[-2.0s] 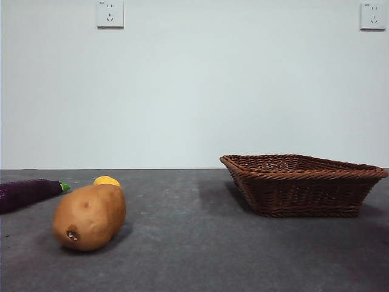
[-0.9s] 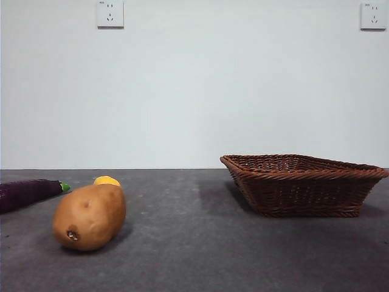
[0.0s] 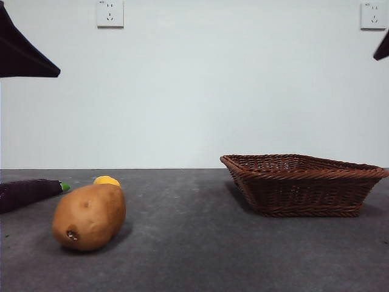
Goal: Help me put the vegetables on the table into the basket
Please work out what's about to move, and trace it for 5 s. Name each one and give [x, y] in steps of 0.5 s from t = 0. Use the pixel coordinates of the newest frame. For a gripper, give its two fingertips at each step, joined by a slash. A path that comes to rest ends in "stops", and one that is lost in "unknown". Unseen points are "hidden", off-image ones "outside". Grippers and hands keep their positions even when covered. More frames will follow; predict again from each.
brown wicker basket: [304, 185] [304, 185] [304, 185] [304, 184] [315, 130] [325, 60] [327, 36] [327, 37] [331, 55] [324, 91] [297, 116]
small yellow vegetable: [106, 186] [106, 186] [106, 186] [106, 186] [106, 186] [106, 186] [106, 186] [109, 184] [171, 107] [230, 37] hidden
left gripper: [58, 76]/[60, 71] [61, 90]/[64, 85] [60, 97]/[63, 92] [58, 103]/[61, 98] [64, 109]/[77, 102] [72, 151]/[114, 141] [74, 188]/[130, 179] [90, 188]/[126, 186] [156, 106]/[188, 101] [199, 47]/[238, 32] [173, 68]/[216, 43]
right gripper: [374, 57]/[377, 60] [325, 92]/[374, 115] [312, 149]/[364, 165] [321, 172]/[343, 178] [348, 117]/[354, 118] outside outside outside outside [363, 65]/[369, 66] [319, 92]/[326, 93]

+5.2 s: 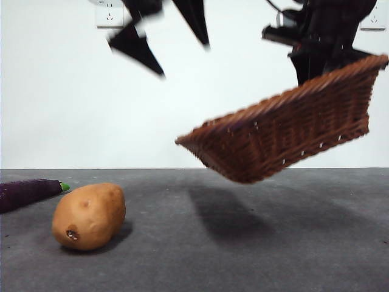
brown wicker basket: [287, 125] [273, 144] [265, 142] [267, 144] [267, 145] [236, 144] [250, 145] [260, 145] stops
brown potato: [89, 217] [89, 217] [89, 217] [74, 217] [136, 77] [183, 103] [208, 138] [218, 148] stops
purple eggplant: [23, 195] [23, 195] [23, 195] [23, 195] [23, 195] [23, 195] [23, 195] [23, 195] [23, 195] [28, 195] [79, 118]
left gripper: [163, 76]/[208, 47] [70, 30]/[116, 4] [58, 194]/[118, 185] [60, 217]/[112, 221] [109, 78]/[171, 73] [160, 111]/[221, 93] [98, 105]/[155, 99] [20, 122]/[65, 121] [10, 180]/[58, 181] [15, 198]/[44, 203] [60, 121]/[94, 126]
right gripper: [303, 102]/[310, 103] [293, 123]/[299, 125] [286, 122]/[292, 123] [288, 123]/[294, 125] [288, 124]/[294, 125] [257, 122]/[264, 123] [270, 123]/[276, 124] [279, 124]/[285, 125] stops

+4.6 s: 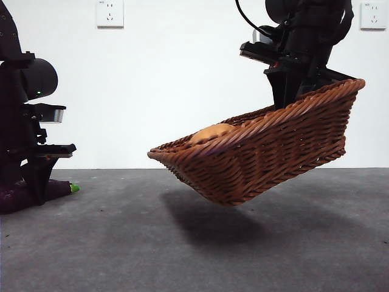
brown wicker basket: [261, 145] [260, 145] [260, 145] [261, 145] [285, 139] [303, 164] [305, 186] stops
small yellow vegetable: hidden hidden hidden hidden [247, 138] hidden [255, 174] stops
brown potato: [217, 149] [217, 149] [216, 149] [216, 149] [246, 141] [269, 158] [275, 176] stops
purple eggplant: [29, 195] [87, 105] [160, 92] [195, 116] [232, 117] [261, 137] [270, 158] [272, 161] stops
left gripper: [15, 200]/[41, 204] [68, 108]/[102, 113] [140, 97]/[179, 98] [175, 113]/[228, 89] outside outside outside outside outside outside outside
right gripper: [280, 124]/[286, 125] [279, 124]/[285, 125] [279, 124]/[285, 125] [279, 124]/[285, 125] [307, 123]/[313, 125] [328, 153]/[334, 154] [344, 113]/[369, 119] outside outside outside outside

